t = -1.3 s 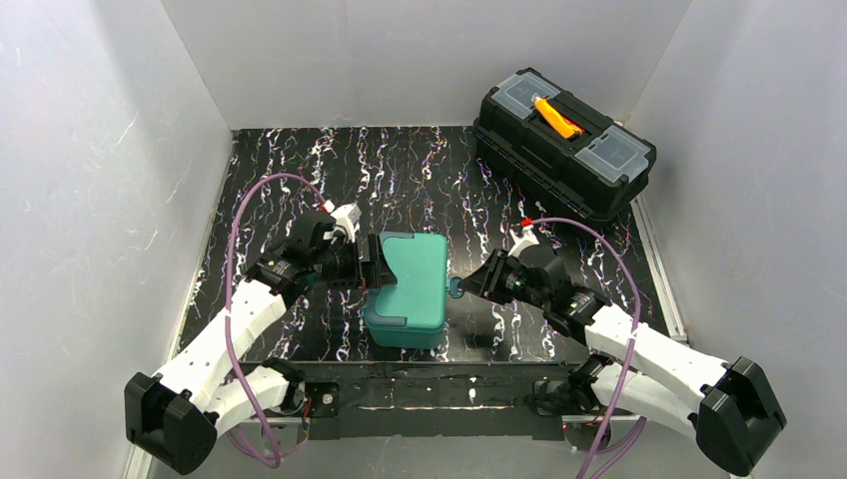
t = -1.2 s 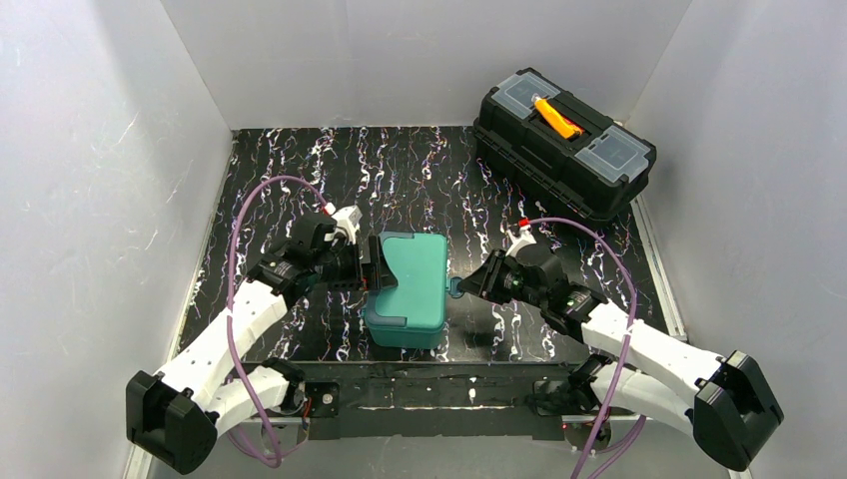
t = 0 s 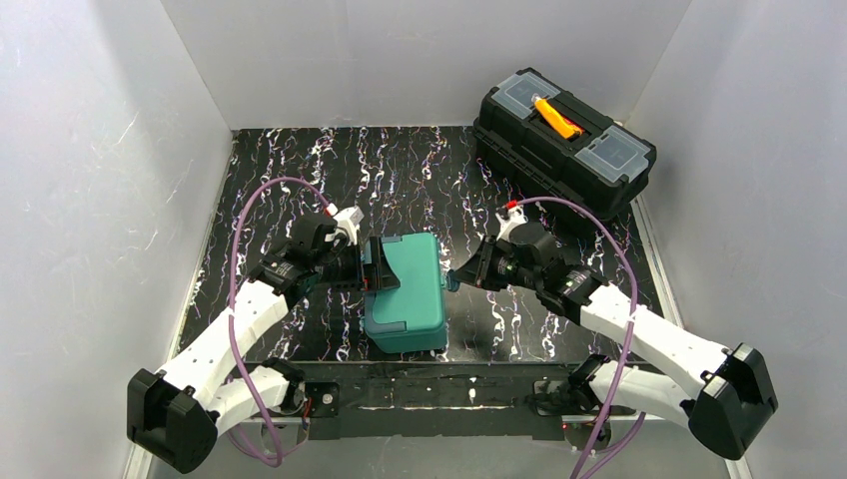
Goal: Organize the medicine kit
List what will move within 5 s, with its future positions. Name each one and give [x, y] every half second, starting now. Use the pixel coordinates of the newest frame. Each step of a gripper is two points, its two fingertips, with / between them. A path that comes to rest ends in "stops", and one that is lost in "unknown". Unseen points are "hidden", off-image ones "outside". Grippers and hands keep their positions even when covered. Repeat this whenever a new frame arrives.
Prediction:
robot's left gripper: [371, 281]/[399, 284] [372, 282]/[399, 285] [374, 283]/[401, 285] [374, 283]/[401, 285] [374, 283]/[401, 285] [374, 283]/[401, 285] [374, 283]/[401, 285] [373, 281]/[399, 283] [369, 278]/[396, 278] [351, 272]/[385, 275] [315, 259]/[354, 263]
robot's right gripper: [453, 274]/[456, 275] [452, 278]/[455, 279] [440, 282]/[441, 282] [445, 271]/[450, 272] [448, 274]/[457, 275] [449, 280]/[456, 281] [446, 283]/[452, 284] [443, 282]/[446, 284] [439, 282]/[444, 286] [457, 272]/[477, 277] [479, 276]/[515, 272]

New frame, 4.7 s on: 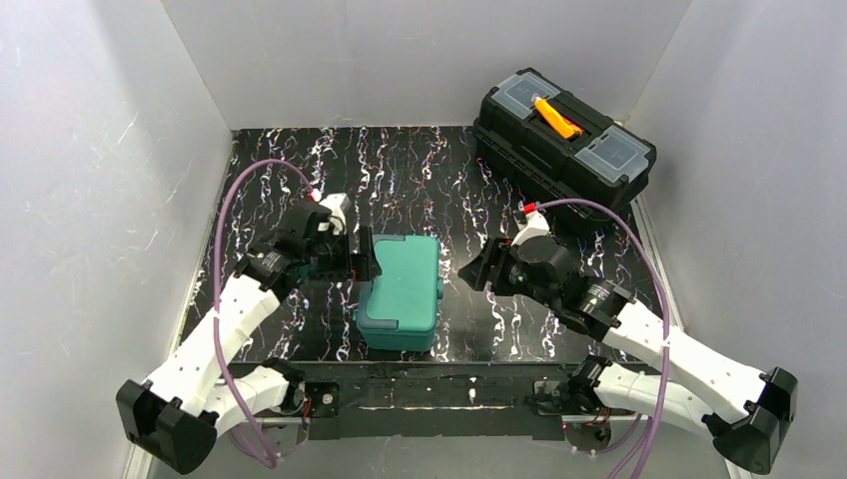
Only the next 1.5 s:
robot's left gripper: [346, 267]/[380, 271] [308, 263]/[347, 266] [299, 281]/[338, 283] [299, 285]/[337, 290]
robot's right gripper: [460, 270]/[483, 273] [484, 275]/[520, 272] [514, 286]/[550, 287] [514, 295]/[549, 297]

